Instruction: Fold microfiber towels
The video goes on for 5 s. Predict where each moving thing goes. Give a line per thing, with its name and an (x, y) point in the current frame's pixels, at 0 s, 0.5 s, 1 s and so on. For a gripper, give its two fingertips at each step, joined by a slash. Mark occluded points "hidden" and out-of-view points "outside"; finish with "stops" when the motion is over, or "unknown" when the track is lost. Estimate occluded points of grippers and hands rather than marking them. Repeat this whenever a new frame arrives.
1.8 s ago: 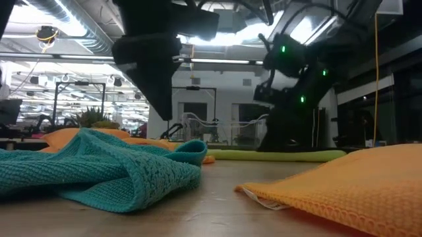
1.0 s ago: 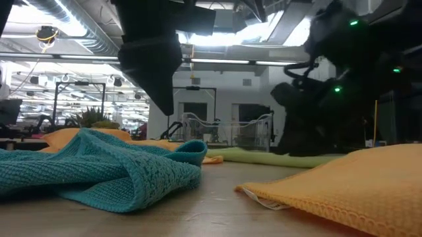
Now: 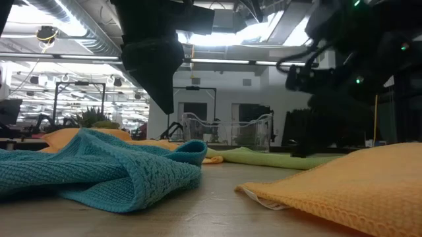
lime green microfiber towel: (280, 159) (280, 158) (278, 158) (277, 159) (277, 159) (288, 160) stops
orange microfiber towel: (363, 189) (363, 189) (363, 189) (363, 189) (363, 189) (363, 189) (363, 189) (363, 189) (370, 191) (396, 213) (413, 228)
robot's left gripper: (166, 102)/(169, 113) (166, 102)/(169, 113) (166, 102)/(169, 113) (167, 102)/(169, 113) (167, 102)/(170, 113) (167, 103)/(170, 113) (193, 102)/(192, 111) (237, 110)/(238, 117) (237, 116)/(239, 124) (239, 115)/(241, 123) (258, 119)/(260, 125)
robot's right gripper: (292, 166)/(293, 163) (281, 170)/(289, 170) (268, 153)/(280, 159) (277, 144)/(275, 143) (288, 159)/(282, 157) (278, 170)/(282, 169) (270, 139)/(274, 140) (344, 140)/(337, 141) outside outside (371, 136)/(360, 132)

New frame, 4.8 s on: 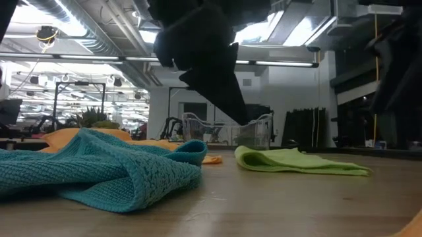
lime green microfiber towel: (289, 161) (290, 161) (292, 161) (295, 162) (311, 161) (320, 101) (321, 95) (312, 125) (302, 153) (298, 156) (293, 160)
robot's left gripper: (244, 115)/(245, 122) (257, 151)/(258, 163) (249, 163)/(247, 175) (246, 171)/(245, 182) (243, 170)/(243, 170) (248, 55)/(248, 55) outside (257, 93)/(257, 93) (257, 123)/(257, 123) (260, 125)/(260, 125) (259, 112)/(261, 115)
robot's right gripper: (390, 122)/(374, 120) (359, 164)/(350, 158) (362, 189)/(350, 182) (360, 189)/(351, 184) (364, 183)/(363, 183) (381, 45)/(381, 45) (376, 1)/(375, 1) (351, 118)/(351, 118) (341, 139)/(341, 139) (336, 141)/(338, 139) (343, 145)/(347, 142)

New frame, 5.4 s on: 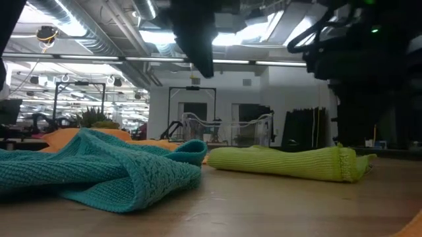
lime green microfiber towel: (290, 163) (290, 163) (291, 162) (299, 159) (299, 164) (299, 164) (299, 164) (306, 164) (310, 163) (300, 161) (300, 161)
robot's left gripper: (209, 76)/(206, 77) (207, 77)/(203, 76) (207, 78)/(203, 76) (208, 79)/(204, 78) (209, 79)/(205, 77) (159, 69)/(151, 66) (175, 96)/(169, 92) (178, 102)/(178, 102) (178, 101)/(177, 101) (181, 98)/(181, 97) (210, 54)/(209, 46)
robot's right gripper: (347, 146)/(356, 143) (336, 163)/(346, 159) (341, 162)/(344, 161) (361, 140)/(361, 140) (351, 138)/(355, 135) (365, 120)/(368, 115) (353, 128)/(360, 130) (282, 177)/(289, 174) (280, 169)/(278, 166) (262, 117)/(262, 118) (319, 113)/(314, 116)

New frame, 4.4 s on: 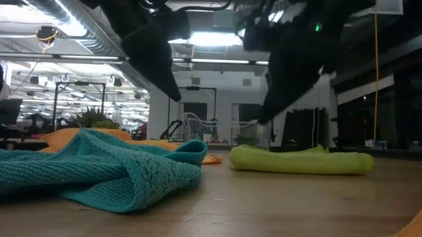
lime green microfiber towel: (300, 161) (300, 161) (300, 161) (300, 161) (300, 161) (300, 161) (300, 162) (302, 155) (304, 149) (310, 118) (312, 137)
robot's left gripper: (179, 100)/(179, 99) (202, 66)/(201, 60) (236, 75)/(238, 66) (226, 73)/(223, 68) (236, 67)/(232, 57) (256, 141)/(255, 145) (252, 154)/(251, 161) (245, 171)/(243, 181) (240, 166)/(240, 167) (210, 72)/(210, 72) (237, 101)/(237, 101)
robot's right gripper: (260, 126)/(260, 126) (309, 115)/(305, 117) (337, 102)/(333, 102) (336, 93)/(332, 95) (331, 96)/(327, 101) (344, 145)/(331, 144) (358, 182)/(341, 175) (354, 191)/(339, 182) (352, 169)/(351, 169) (386, 38)/(384, 41) (361, 100)/(361, 100)

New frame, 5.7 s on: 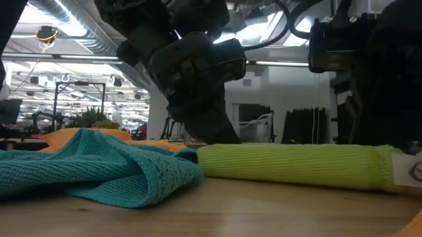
lime green microfiber towel: (311, 166) (310, 161) (307, 163) (307, 163) (307, 163) (307, 163) (307, 163) (310, 163) (309, 164) (301, 159) (302, 142)
robot's left gripper: (240, 158)/(240, 157) (246, 131)/(246, 123) (207, 64)/(206, 53) (178, 45)/(174, 36) (165, 43)/(159, 34) (163, 41)/(156, 31) (163, 41)/(156, 31) (163, 41)/(156, 31) (168, 42)/(162, 35) stops
robot's right gripper: (355, 187)/(354, 186) (358, 151)/(354, 156) (346, 126)/(342, 134) (274, 60)/(268, 81) (255, 79)/(258, 87) (294, 84)/(286, 97) (263, 90)/(262, 105) (271, 211)/(274, 184) (279, 219)/(279, 195) (284, 186)/(284, 184) (292, 140)/(292, 139)

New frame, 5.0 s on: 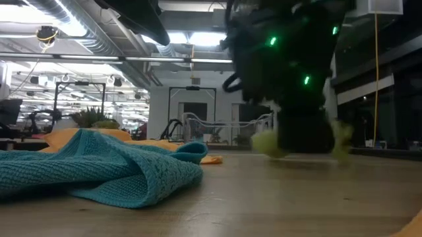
lime green microfiber towel: (302, 142) (270, 96) (245, 112) (230, 132) (228, 137) (228, 142) (229, 143) stops
robot's left gripper: (167, 42)/(161, 35) (166, 44)/(160, 36) (161, 50)/(155, 44) (168, 56)/(164, 51) (165, 59)/(161, 55) (165, 59)/(161, 55) (165, 59)/(161, 55) (168, 61)/(165, 58) stops
robot's right gripper: (292, 140)/(292, 139) (268, 84)/(268, 83) (232, 114)/(232, 113) (224, 128)/(223, 128) (227, 132)/(223, 126) (217, 105)/(218, 104) (209, 131)/(209, 131) (213, 134)/(213, 134) (215, 143)/(215, 143) (215, 124)/(215, 124) (229, 146)/(229, 146)

